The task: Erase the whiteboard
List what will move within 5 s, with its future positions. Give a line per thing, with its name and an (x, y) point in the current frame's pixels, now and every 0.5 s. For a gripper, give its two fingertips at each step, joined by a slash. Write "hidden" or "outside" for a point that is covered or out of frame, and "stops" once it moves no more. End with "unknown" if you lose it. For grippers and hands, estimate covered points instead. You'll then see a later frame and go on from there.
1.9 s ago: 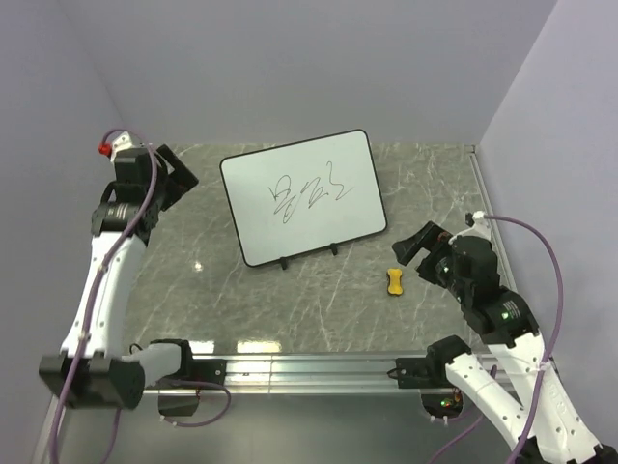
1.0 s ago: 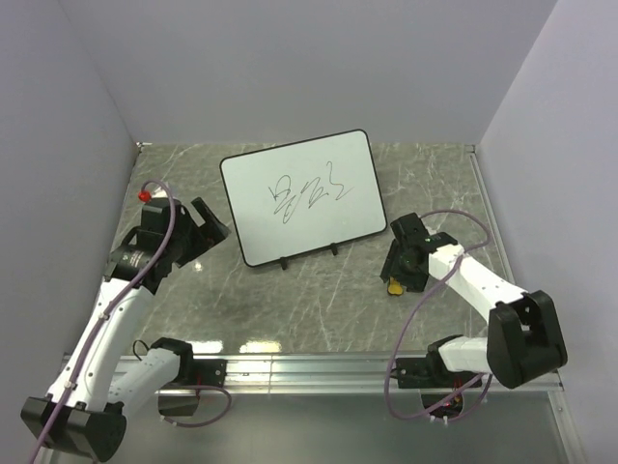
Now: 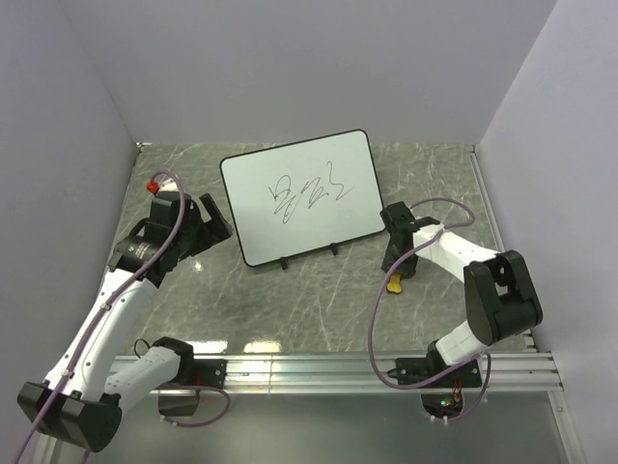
yellow bone-shaped eraser: (395, 280) (396, 283) (395, 283) (389, 274) (369, 222) (343, 191) (312, 190) (291, 186) (274, 185) (277, 190) (293, 207)
robot's left gripper: (199, 242)/(229, 227) (199, 243)/(230, 228) (199, 243)/(230, 228) (203, 229)/(231, 219) (212, 207)/(226, 200) (230, 189)/(237, 185) (245, 185)/(248, 184) (252, 194)/(253, 194) stops
robot's right gripper: (391, 273)/(401, 277) (389, 277)/(401, 281) (389, 279)/(399, 283) (391, 282)/(391, 282) (373, 214)/(373, 214) (348, 189)/(348, 189) (305, 189)/(305, 189) (290, 176)/(290, 176) (272, 181)/(272, 181) (277, 188)/(277, 188) (294, 204)/(294, 204)

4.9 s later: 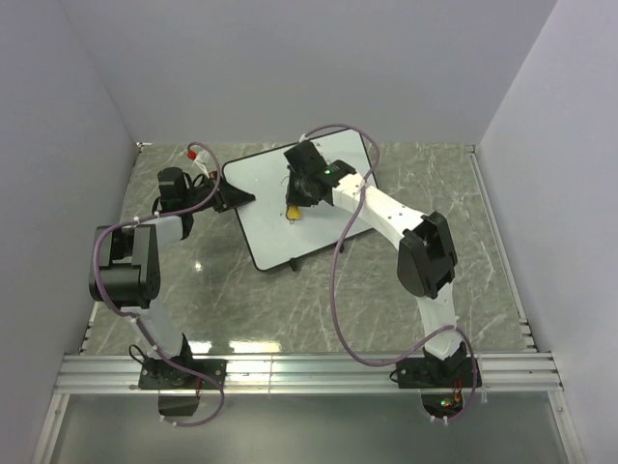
yellow bone-shaped eraser: (294, 206) (286, 213) (274, 222) (302, 220) (304, 210) (312, 215) (314, 216) (314, 217) (314, 217) (314, 217) (300, 187)
robot's right gripper: (293, 203)/(293, 203) (287, 207)/(287, 207) (271, 218)/(271, 218) (309, 217)/(309, 217) (297, 202)/(297, 202) (288, 176)/(288, 176) (309, 196)/(337, 203) (307, 206)/(331, 212) (305, 206)/(325, 211) (311, 215)/(316, 216) (299, 184)/(304, 186)

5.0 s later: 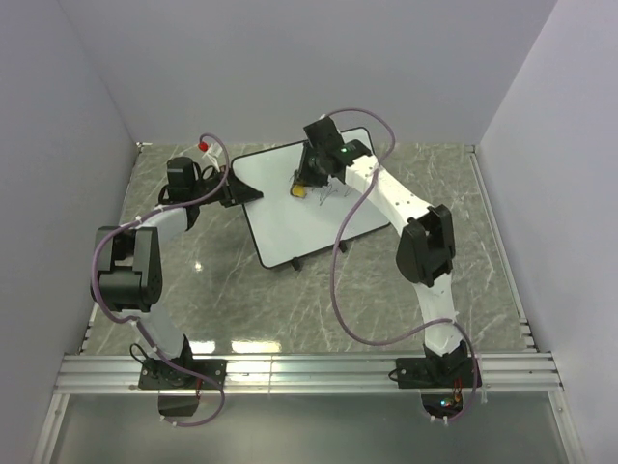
yellow bone-shaped eraser: (299, 185) (294, 177) (287, 172) (310, 200) (309, 191) (306, 177) (337, 197) (330, 178) (335, 181) (347, 185) (336, 163)
robot's left gripper: (261, 195)/(262, 195) (260, 196)/(261, 196) (261, 196)/(262, 195) (261, 196)/(262, 196) (262, 196)/(263, 195) (264, 195)/(265, 195) (267, 197)/(268, 196) (268, 198)/(269, 198) (268, 199)/(269, 199) (270, 201)/(271, 200) (272, 204)/(273, 204)
robot's right gripper: (297, 181)/(302, 183) (290, 175)/(295, 177) (283, 168)/(288, 170) (312, 202)/(317, 204) (307, 190)/(312, 191) (302, 170)/(307, 172) (343, 204)/(348, 206) (325, 172)/(330, 174) (327, 173)/(332, 176) (349, 191)/(353, 194) (331, 158)/(335, 162)

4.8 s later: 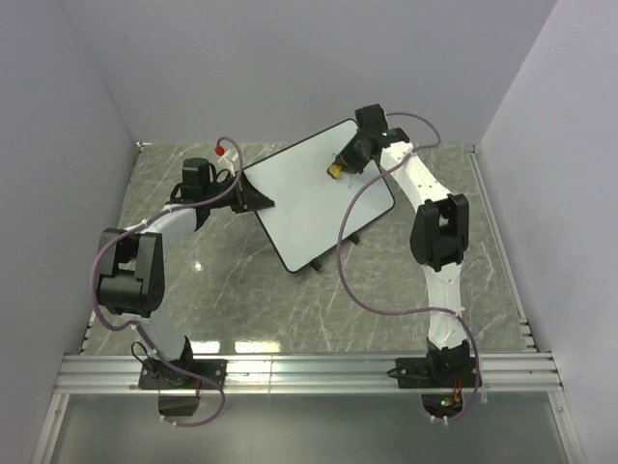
yellow bone-shaped eraser: (338, 167) (333, 153) (338, 159) (353, 186) (359, 191) (359, 169) (360, 189) (374, 228) (391, 252) (402, 267) (404, 266)
robot's left gripper: (273, 204)/(273, 204) (272, 205)/(273, 205) (272, 205)/(273, 205) (272, 205)/(273, 205) (273, 205)/(274, 205) (273, 205)/(275, 205) (273, 205)/(274, 205) (272, 206)/(273, 206) (270, 206)/(271, 206) (259, 213)/(267, 214) (252, 206)/(264, 209)
robot's right gripper: (335, 164)/(339, 168) (327, 149)/(330, 154) (335, 155)/(337, 160) (351, 186)/(354, 191) (358, 201)/(361, 206) (356, 157)/(359, 162) (358, 174)/(361, 179) (366, 223)/(370, 227) (394, 262)/(399, 266) (391, 259)/(409, 272) (390, 256)/(415, 273)

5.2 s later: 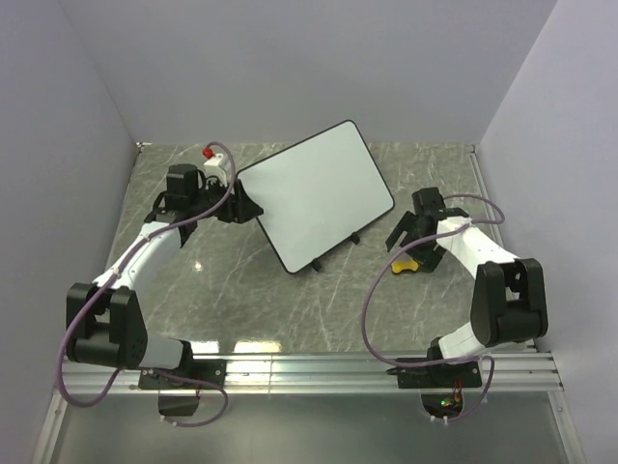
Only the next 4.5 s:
robot's left gripper: (249, 207)/(262, 210) (242, 222)/(257, 224) (225, 237)/(244, 237) (192, 219)/(224, 209) (184, 211)/(217, 200) (171, 203)/(204, 189) (166, 227)/(200, 217) (175, 231)/(208, 226) (176, 223)/(207, 218) (176, 223)/(207, 218)
robot's right gripper: (392, 251)/(417, 268) (393, 248)/(419, 265) (393, 244)/(419, 261) (372, 188)/(400, 200) (402, 224)/(431, 228) (408, 228)/(437, 233) (408, 225)/(438, 232) (407, 228)/(436, 234) (398, 228)/(427, 234) (397, 224)/(426, 232)

